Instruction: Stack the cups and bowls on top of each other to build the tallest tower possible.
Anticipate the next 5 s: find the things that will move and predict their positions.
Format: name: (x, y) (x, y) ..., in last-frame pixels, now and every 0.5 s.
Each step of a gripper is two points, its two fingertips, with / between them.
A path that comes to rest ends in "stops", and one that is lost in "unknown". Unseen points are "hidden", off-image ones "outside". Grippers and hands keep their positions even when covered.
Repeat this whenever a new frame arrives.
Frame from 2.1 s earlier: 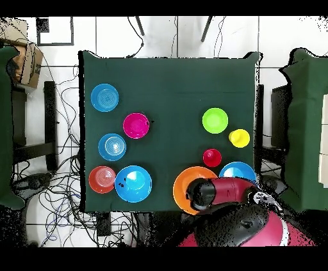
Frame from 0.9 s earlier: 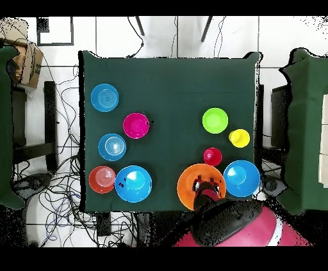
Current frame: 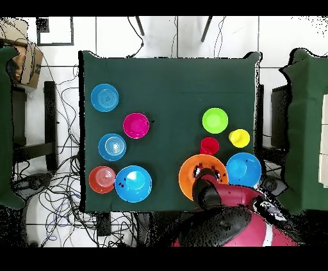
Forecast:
large orange bowl: (203, 178) (201, 163) (198, 144) (197, 132) stops
blue bowl: (243, 170) (242, 164) (242, 164) (242, 164) (242, 164) stops
red cup: (209, 147) (208, 132) (208, 114) (205, 102) stops
small green bowl: (215, 121) (216, 116) (222, 102) (224, 98) stops
yellow cup: (239, 138) (240, 137) (240, 137) (240, 137) (240, 137) hidden (248, 135) (246, 131) (244, 127) (243, 123) (241, 116)
gripper: (201, 164)/(210, 166) (200, 146)/(209, 150) (200, 124)/(207, 130) (200, 105)/(206, 112) (201, 93)/(207, 101) (244, 126)/(251, 133) (255, 146)/(263, 152) (237, 138)/(246, 142) (233, 134)/(242, 138) (236, 130)/(245, 135) (241, 130)/(250, 135)

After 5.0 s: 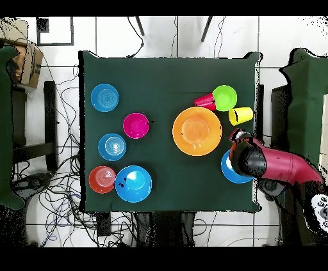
gripper: (241, 130)/(250, 135) (241, 129)/(250, 134) (239, 128)/(248, 133) (233, 130)/(242, 135) (237, 123)/(246, 128) (244, 111)/(253, 116) (246, 104)/(255, 110) (244, 100)/(253, 105) (230, 95)/(239, 100) (222, 92)/(231, 97) (226, 95)/(235, 99)

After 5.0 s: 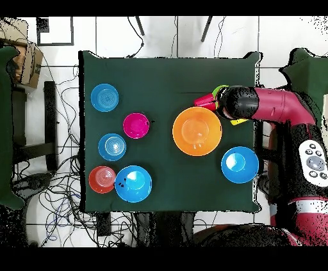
gripper: (226, 95)/(235, 100) (227, 103)/(237, 107) (225, 109)/(234, 113) (225, 111)/(234, 115) (226, 113)/(236, 117) (240, 123)/(250, 126) (251, 127)/(262, 130) (255, 126)/(265, 129) (258, 124)/(268, 128) (260, 121)/(271, 125) (259, 111)/(270, 116)

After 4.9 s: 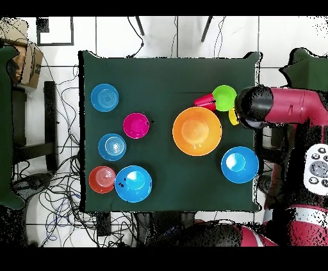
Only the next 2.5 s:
gripper: (260, 113)/(270, 117) (251, 103)/(261, 107) (240, 101)/(250, 105) (236, 103)/(245, 107) (238, 99)/(248, 103) (239, 97)/(249, 101)

